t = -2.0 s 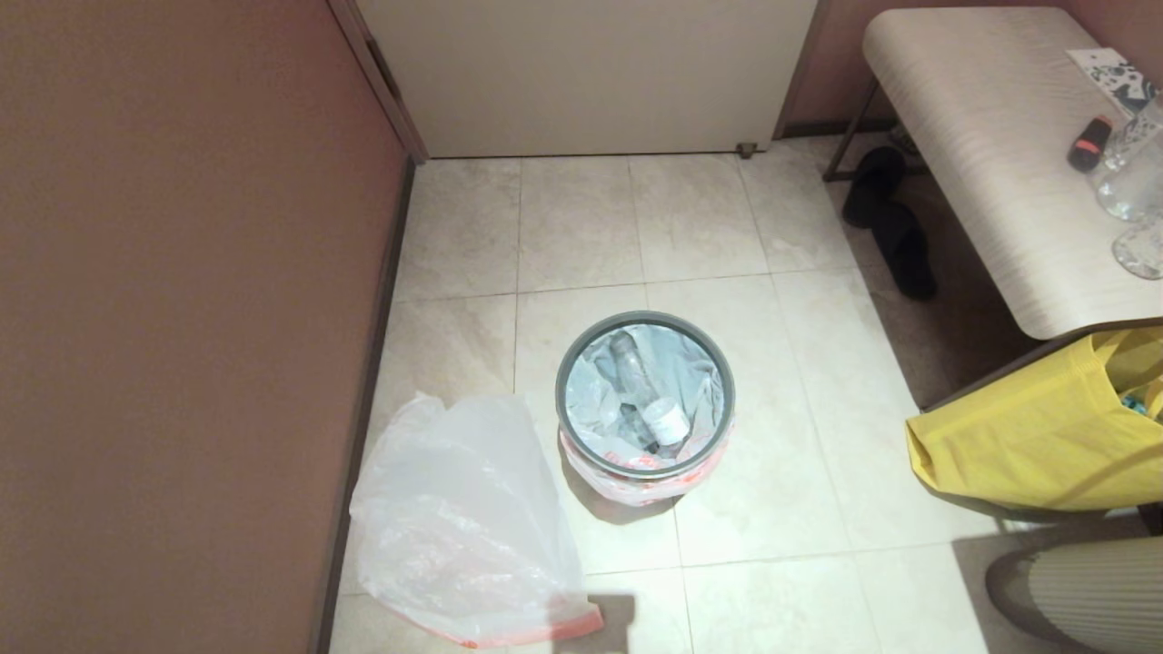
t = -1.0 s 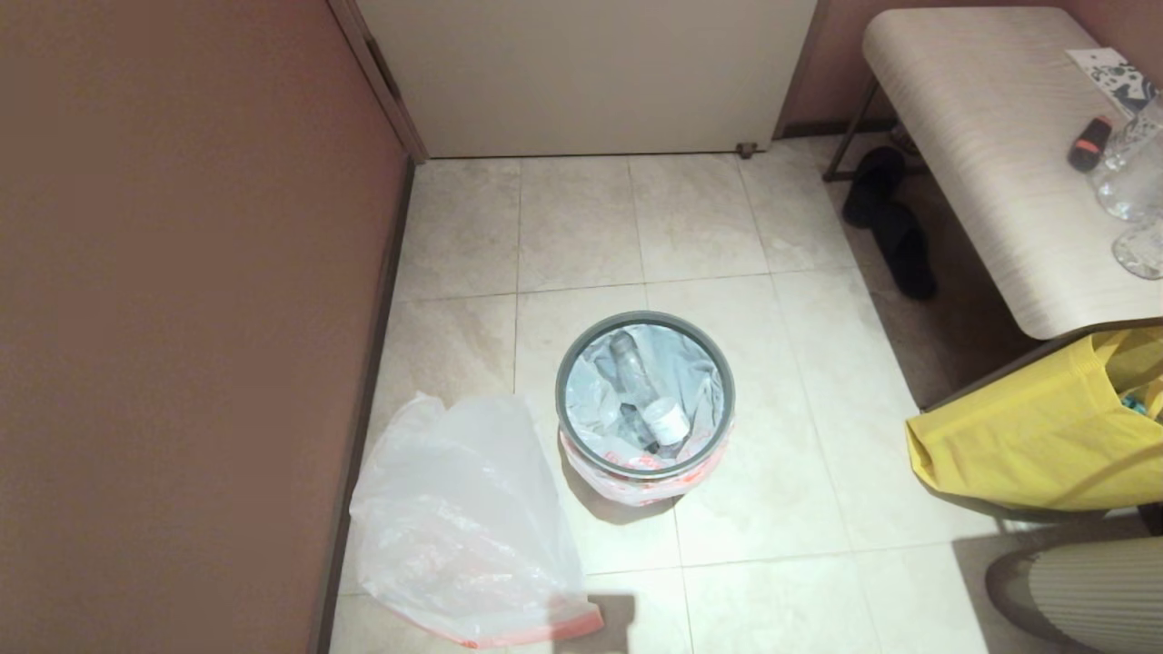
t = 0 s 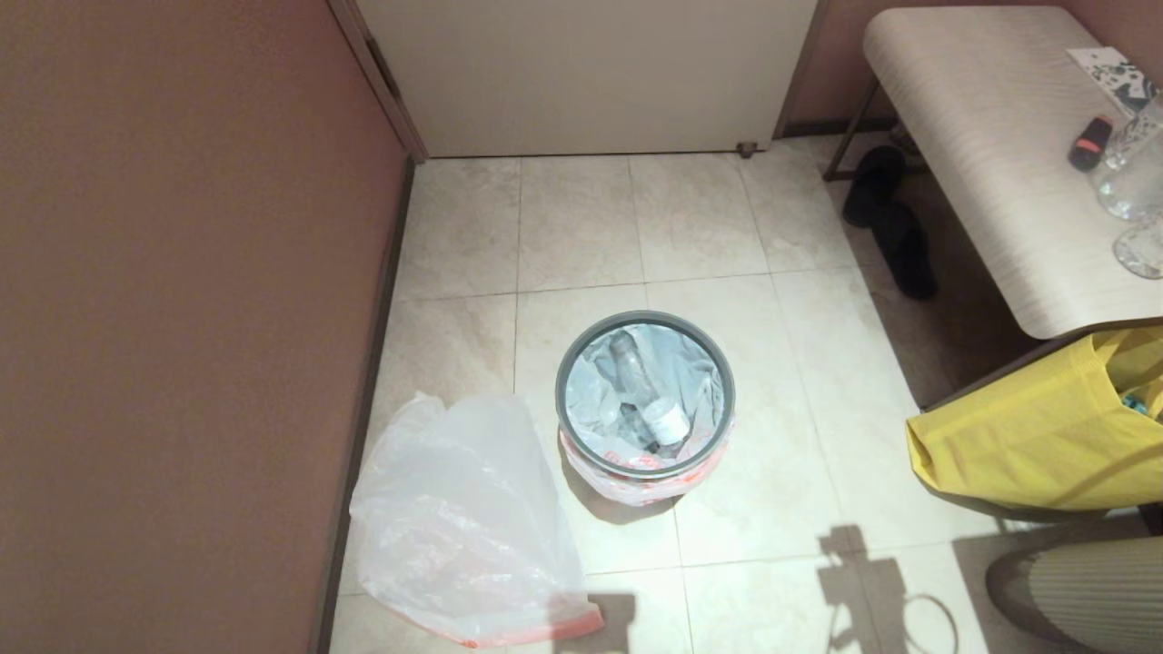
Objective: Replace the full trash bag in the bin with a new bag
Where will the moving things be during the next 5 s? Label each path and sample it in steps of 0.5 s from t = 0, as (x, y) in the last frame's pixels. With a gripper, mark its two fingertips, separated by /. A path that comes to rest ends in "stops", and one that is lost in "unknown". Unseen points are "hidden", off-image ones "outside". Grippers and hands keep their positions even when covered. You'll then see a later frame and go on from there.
gray plastic bin ring: (645, 394) (645, 394) (645, 394) (645, 394) (645, 397) (646, 417) (647, 428) (647, 432) (652, 423) (648, 418) (641, 406)
round trash bin: (645, 407) (645, 407) (645, 407) (645, 407) (645, 410) (648, 429) (649, 439) (649, 443) (654, 434) (650, 429) (641, 419)
white trash bag with red print: (645, 411) (645, 411) (645, 411) (645, 411) (646, 414) (650, 433) (652, 444) (653, 448) (656, 440) (651, 435) (641, 424)
robot's right gripper: outside (894, 367)/(896, 367) (757, 366)/(762, 364) (712, 380)/(752, 363) (721, 374)/(733, 369) (723, 371)/(727, 369) (724, 391)/(729, 389) (702, 380)/(728, 372) (695, 380)/(746, 364) (704, 377)/(741, 366) (722, 373)/(726, 372)

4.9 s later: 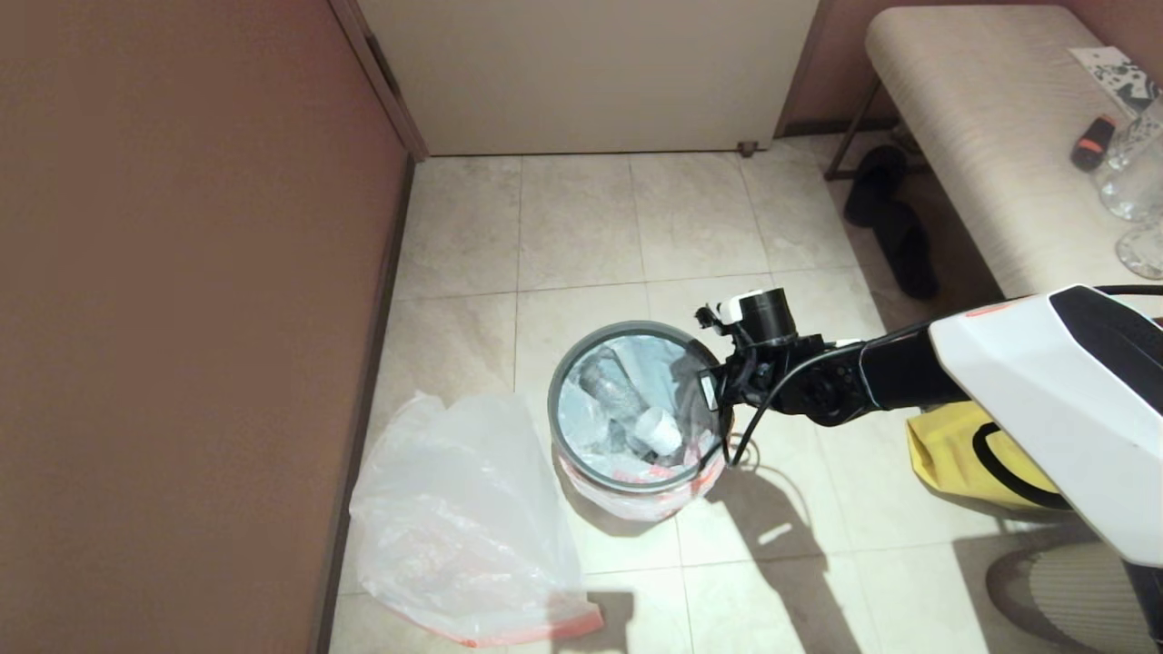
gray plastic bin ring: (640, 405) (644, 407) (658, 394) (735, 355) (906, 356) (862, 436) (785, 501) (761, 512) stops
robot's right gripper: (721, 373)/(725, 372) (724, 366)/(728, 365) (734, 350)/(737, 349) (838, 308)/(844, 308) (1022, 329)/(1028, 330) (953, 410)/(958, 410) (877, 476)/(899, 473) (888, 472)/(942, 466) (865, 457)/(874, 456) (778, 443)/(780, 443) (745, 453)/(777, 460)

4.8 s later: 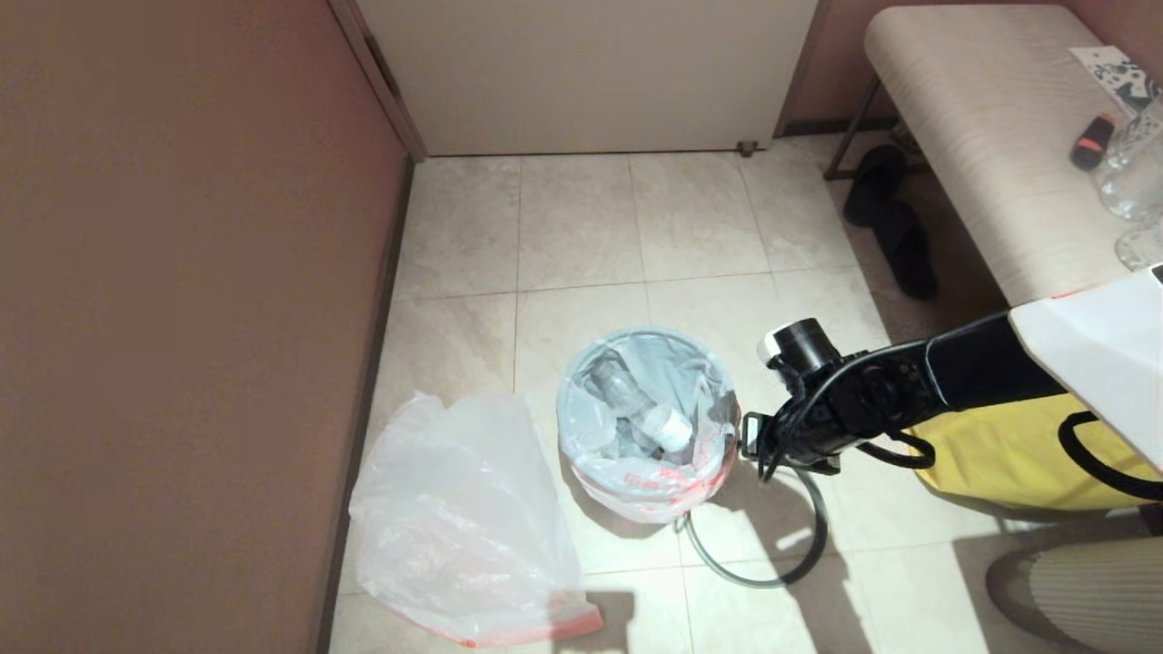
round trash bin: (647, 421) (642, 419) (636, 416) (625, 409) (615, 402) (611, 400) (611, 400) (611, 400) (620, 402) (629, 405) (629, 405)
white trash bag with red print: (647, 425) (642, 422) (636, 420) (625, 413) (615, 406) (611, 401) (612, 396) (615, 396) (626, 401) (637, 405) (641, 403)
robot's right gripper: (754, 454)/(766, 457) (734, 451)/(784, 466) (718, 449)/(779, 472) (690, 429)/(746, 473) (681, 441)/(737, 487) (687, 447)/(747, 482) (713, 437)/(780, 455) (728, 428)/(798, 439) (739, 437)/(779, 444) (763, 442)/(764, 442) (761, 417)/(763, 417)

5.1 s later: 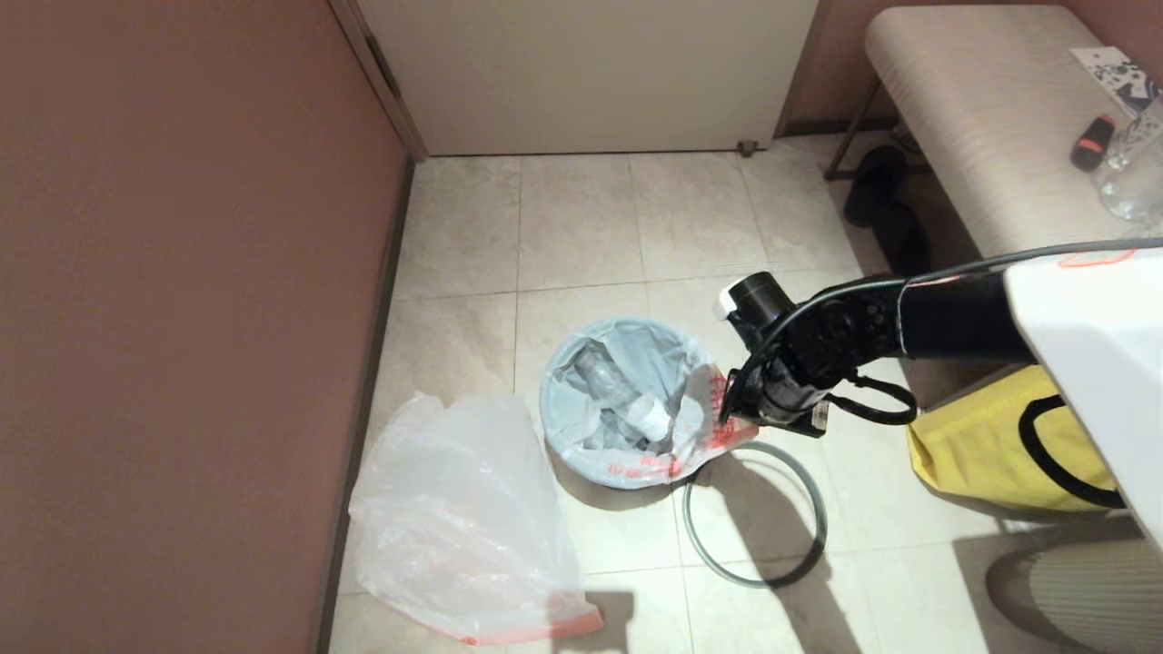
robot's right gripper: (757, 416)/(759, 416) (737, 406)/(739, 407) (750, 413)/(767, 426) (731, 401)/(763, 439) (722, 396)/(754, 447) (709, 379)/(732, 442) (725, 368)/(746, 434) (725, 380)/(748, 442) (717, 378)/(734, 439) (720, 361)/(726, 425) (718, 370)/(723, 418)

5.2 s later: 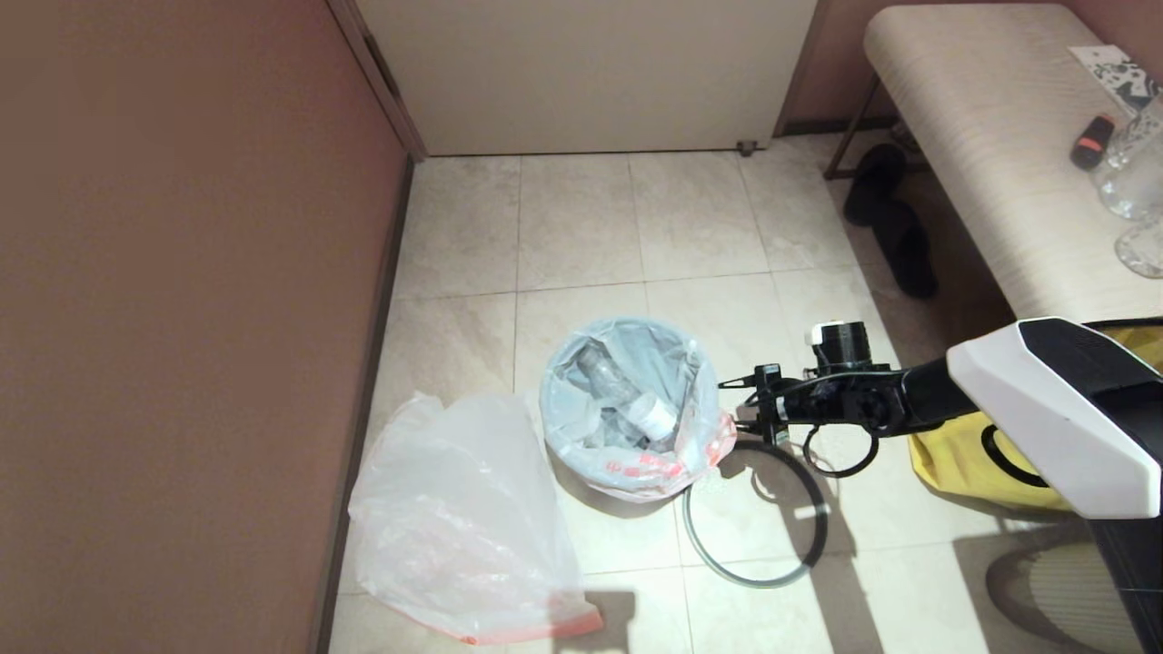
robot's right gripper: (715, 386)/(719, 420) (717, 416)/(717, 417) (733, 410)/(733, 411) (710, 400)/(711, 401) (708, 384)/(708, 386) (775, 390)/(778, 411) (745, 405)/(759, 455) (717, 385)/(733, 441) (711, 363)/(726, 419) (705, 349)/(714, 415) (705, 341)/(712, 412)

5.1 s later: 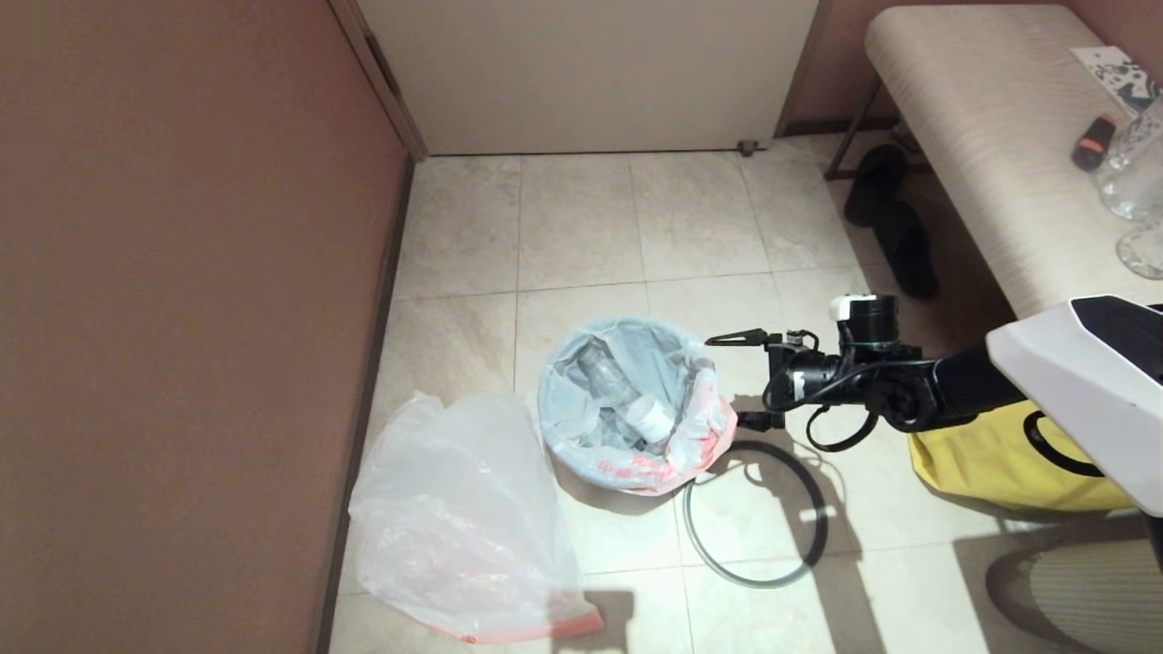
robot's right gripper: (704, 341)/(710, 413) (701, 358)/(704, 395) (698, 368)/(698, 369) (681, 318)/(681, 320) (671, 246)/(671, 248) (692, 203)/(692, 206) (716, 292)/(717, 294) (716, 308)/(718, 309) (719, 308)/(766, 308) (673, 317)/(745, 311) (656, 316)/(735, 305)

